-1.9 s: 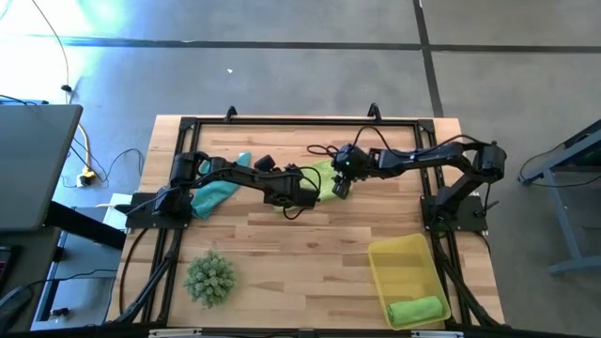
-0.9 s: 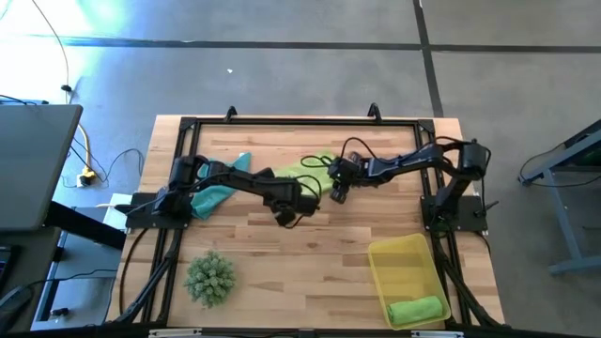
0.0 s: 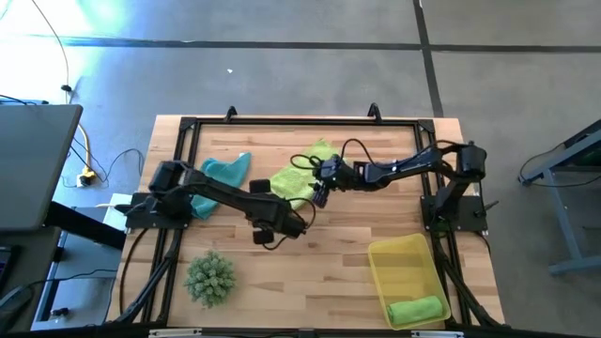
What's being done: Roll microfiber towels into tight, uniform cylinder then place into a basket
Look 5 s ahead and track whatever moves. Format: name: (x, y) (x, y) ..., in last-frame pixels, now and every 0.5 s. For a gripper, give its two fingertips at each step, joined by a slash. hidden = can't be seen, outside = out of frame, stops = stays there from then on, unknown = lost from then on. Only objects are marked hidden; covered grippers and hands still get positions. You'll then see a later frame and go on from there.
lime green microfiber towel: (305, 175) (307, 175) (331, 181) (332, 182) (333, 182) (333, 183) (325, 193) stops
robot's left gripper: (260, 203)/(261, 211) (255, 189)/(257, 197) (259, 172)/(262, 180) (288, 195)/(288, 204) (310, 192)/(312, 200) (310, 200)/(312, 207) (309, 224)/(313, 231) (311, 213)/(312, 221) (306, 227)/(302, 234) (306, 231)/(302, 238) (308, 230)/(306, 238)
robot's right gripper: (309, 183)/(313, 175) (300, 201)/(304, 193) (332, 208)/(333, 199) (349, 201)/(349, 192) (349, 177)/(355, 170) (348, 172)/(355, 166) (331, 176)/(336, 169) (346, 198)/(346, 189) (349, 220)/(344, 212) (348, 229)/(342, 221) (345, 232)/(340, 225)

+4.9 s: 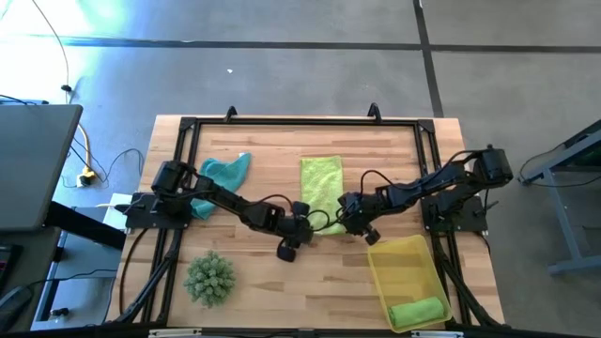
robot's left gripper: (308, 231)/(306, 238) (307, 232)/(307, 236) (311, 243)/(311, 243) (312, 227)/(312, 227) (307, 221)/(307, 221) (308, 218)/(308, 218) (308, 218)/(308, 218) (307, 212)/(309, 215) (312, 216)/(314, 223) (311, 220)/(312, 228) (307, 226)/(308, 231)
robot's right gripper: (346, 232)/(340, 224) (344, 230)/(344, 229) (346, 229)/(345, 229) (346, 226)/(346, 226) (344, 216)/(344, 214) (344, 218)/(343, 211) (338, 218)/(337, 212) (343, 216)/(343, 210) stops

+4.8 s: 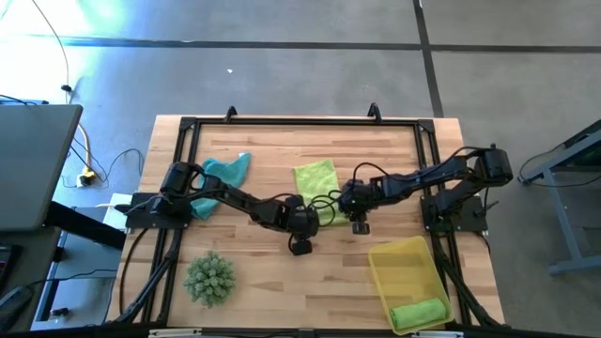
lime green microfiber towel: (319, 194) (319, 194) (318, 194) (319, 195) (320, 196) (322, 198) (330, 207) (333, 211) (334, 211) (335, 213) (328, 207)
robot's left gripper: (307, 225)/(308, 232) (308, 226)/(309, 232) (308, 226)/(309, 231) (308, 230)/(310, 235) (308, 239)/(308, 239) (307, 232)/(307, 232) (304, 237)/(305, 238) (318, 241)/(318, 242) (324, 228)/(325, 233) (323, 228)/(324, 232) (311, 221)/(313, 224)
robot's right gripper: (345, 216)/(344, 209) (341, 222)/(340, 215) (342, 224)/(340, 217) (342, 223)/(341, 218) (346, 237)/(346, 237) (345, 236)/(345, 236) (347, 235)/(347, 235) (345, 233)/(345, 232) (348, 227)/(348, 227) (350, 229)/(350, 228) (350, 228)/(346, 220)

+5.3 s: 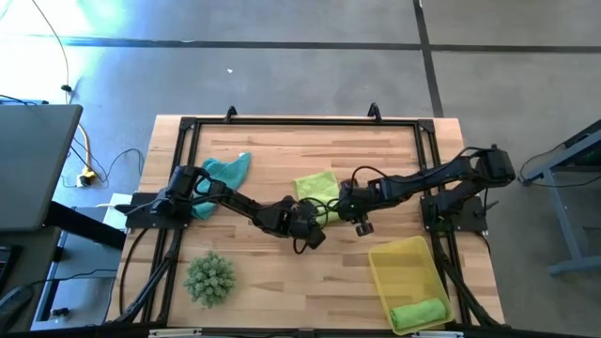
lime green microfiber towel: (318, 198) (318, 198) (318, 199) (318, 200) (319, 200) (322, 207) (329, 226) (329, 227) (329, 227) stops
robot's left gripper: (309, 216)/(311, 218) (309, 217)/(311, 219) (310, 220)/(312, 223) (312, 230)/(313, 238) (312, 223)/(312, 232) (309, 226)/(310, 231) (315, 248)/(315, 249) (317, 247)/(317, 247) (309, 229)/(309, 230) (312, 256)/(312, 256) (306, 237)/(306, 237)
robot's right gripper: (344, 216)/(341, 208) (344, 220)/(341, 208) (344, 218)/(343, 212) (344, 215)/(344, 215) (344, 215)/(344, 215) (345, 223)/(345, 222) (348, 238)/(348, 237) (350, 239)/(350, 239) (345, 230)/(345, 229) (348, 239)/(348, 239) (343, 228)/(343, 227)

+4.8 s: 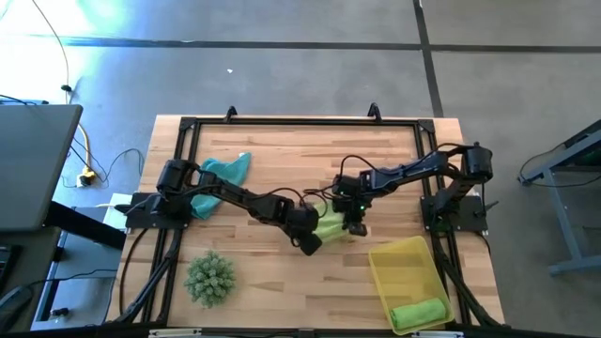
yellow plastic basket: (410, 284) (410, 284) (410, 284) (410, 284) (405, 278) (403, 274) (404, 274) (402, 274) (404, 281) stops
rolled green towel: (418, 314) (418, 314) (418, 314) (418, 314) (412, 306) (412, 301) (413, 300) (412, 300) (415, 307) (417, 312) (418, 311)
robot's right gripper: (344, 228)/(344, 227) (346, 227)/(345, 222) (340, 230)/(336, 223) (351, 222)/(348, 214) (340, 237)/(336, 228) (347, 235)/(342, 224) (335, 236)/(331, 225) (337, 238)/(332, 227) (351, 242)/(348, 231) (343, 233)/(339, 221) (339, 242)/(334, 231)

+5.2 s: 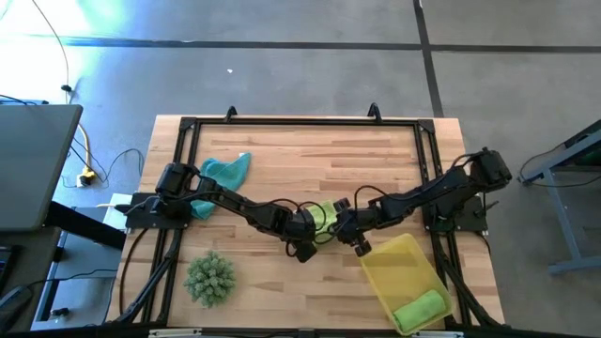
lime green microfiber towel: (323, 223) (324, 223) (323, 223) (317, 218) (317, 217) (314, 216) (311, 217) (311, 222) (315, 225) (318, 226) (319, 232)
robot's left gripper: (303, 237)/(303, 238) (303, 236)/(303, 237) (302, 236)/(302, 236) (296, 230)/(296, 231) (296, 230)/(296, 231) (296, 231)/(296, 232) (295, 231)/(295, 232) (292, 229)/(293, 236) (306, 238)/(306, 246) (305, 231)/(304, 239) (302, 247)/(302, 247)
robot's right gripper: (337, 238)/(332, 227) (345, 239)/(340, 228) (369, 252)/(364, 241) (343, 239)/(337, 228) (332, 231)/(327, 221) (332, 228)/(328, 219) (331, 226)/(331, 226) (332, 230)/(332, 230) (337, 238)/(337, 238) stops

